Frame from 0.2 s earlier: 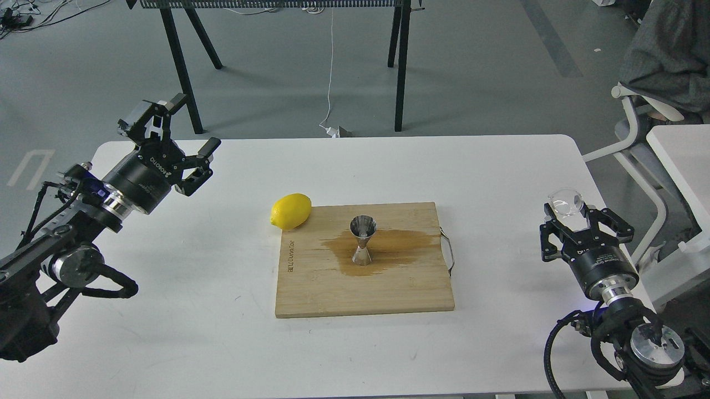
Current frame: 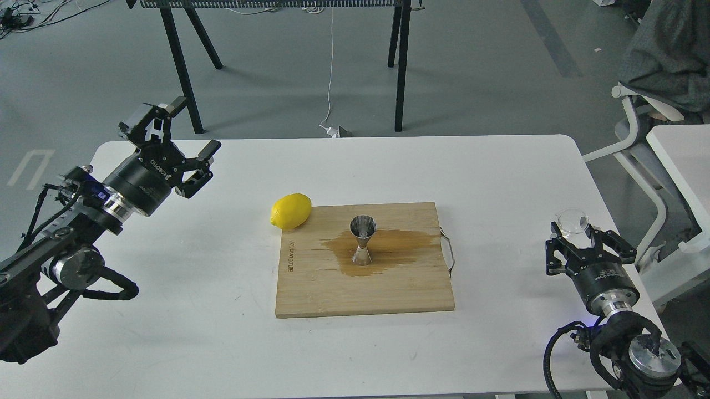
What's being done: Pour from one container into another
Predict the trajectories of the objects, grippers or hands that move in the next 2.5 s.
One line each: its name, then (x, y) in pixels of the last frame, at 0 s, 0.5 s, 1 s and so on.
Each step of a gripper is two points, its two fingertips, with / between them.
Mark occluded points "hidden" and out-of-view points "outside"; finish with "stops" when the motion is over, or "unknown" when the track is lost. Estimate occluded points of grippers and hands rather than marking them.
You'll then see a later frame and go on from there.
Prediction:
small clear glass cup: (572, 226) (562, 235) (551, 244) (542, 250) stops
robot's right gripper: (580, 216)/(560, 219) (565, 234)/(545, 236) (558, 240)/(533, 243) (569, 243)/(526, 249) (564, 253)/(520, 260) (618, 232)/(565, 245)

